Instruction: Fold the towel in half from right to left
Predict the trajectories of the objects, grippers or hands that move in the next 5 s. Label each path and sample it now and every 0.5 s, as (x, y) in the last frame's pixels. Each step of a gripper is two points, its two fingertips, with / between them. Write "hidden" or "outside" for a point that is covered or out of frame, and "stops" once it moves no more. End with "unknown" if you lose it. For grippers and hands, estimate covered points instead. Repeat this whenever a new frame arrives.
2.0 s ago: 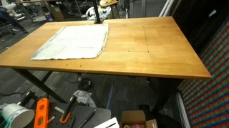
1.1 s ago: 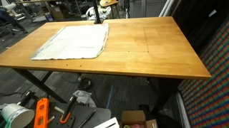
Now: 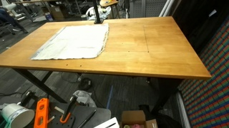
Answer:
gripper: outside (40, 12)/(24, 13) (60, 25)/(44, 22) (75, 32)/(60, 26) (91, 36)/(78, 30) (99, 42)/(86, 36) (102, 47)/(89, 41) (100, 50)/(88, 44) (100, 53)/(88, 46) (99, 53)/(90, 49) (94, 51)/(93, 50)

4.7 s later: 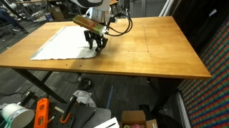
gripper: (97, 52)/(91, 49) (94, 51)/(93, 50) (92, 48)/(90, 48) (86, 43)/(85, 43) (77, 36)/(75, 36) (72, 36)/(66, 36) (72, 37)/(63, 37) (75, 37)/(64, 37) (92, 41)/(78, 40) (102, 46)/(88, 42) (100, 49)/(87, 43)

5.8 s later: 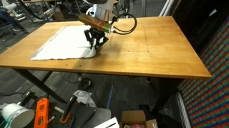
white towel: (73, 42) (72, 42) (71, 42) (70, 42) (69, 42) stops
gripper: (95, 51)/(92, 49) (93, 48)/(91, 48) (88, 45)/(86, 44) (83, 44)/(82, 43) (76, 43)/(75, 43) (69, 43)/(68, 43) (66, 44)/(64, 43) (66, 44)/(64, 43) (67, 43)/(61, 41) (74, 49)/(60, 44) (77, 49)/(64, 45)

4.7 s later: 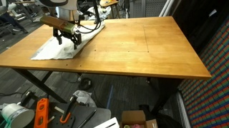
gripper: (75, 49)/(61, 45) (78, 49)/(65, 45) (79, 50)/(66, 47) (76, 50)/(62, 47) (74, 48)/(60, 46) (69, 46)/(56, 45) (70, 47)/(58, 46) (69, 50)/(65, 49) (70, 47)/(69, 47) (67, 41)/(66, 41) (59, 37)/(57, 37)

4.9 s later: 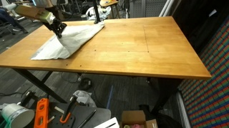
white towel: (67, 40) (65, 40) (63, 42) (63, 42) (63, 42) (62, 42) (62, 42) stops
gripper: (61, 38)/(59, 37) (53, 40)/(52, 40) (46, 45)/(45, 45) (46, 45)/(45, 45) (45, 45)/(44, 44) (40, 42)/(39, 42) (40, 48)/(39, 48) (37, 55)/(36, 55) (42, 50)/(32, 48) (58, 39)/(44, 36) (71, 30)/(58, 25)

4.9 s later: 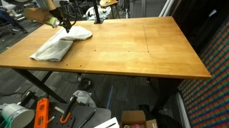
gripper: (68, 32)/(55, 28) (79, 27)/(67, 22) (89, 31)/(78, 26) (94, 35)/(83, 31) (89, 39)/(79, 34) (87, 39)/(82, 36) (85, 38)/(84, 37) (83, 34)/(81, 34) (76, 26)/(74, 25) (63, 24)/(61, 24) (69, 29)/(62, 27)

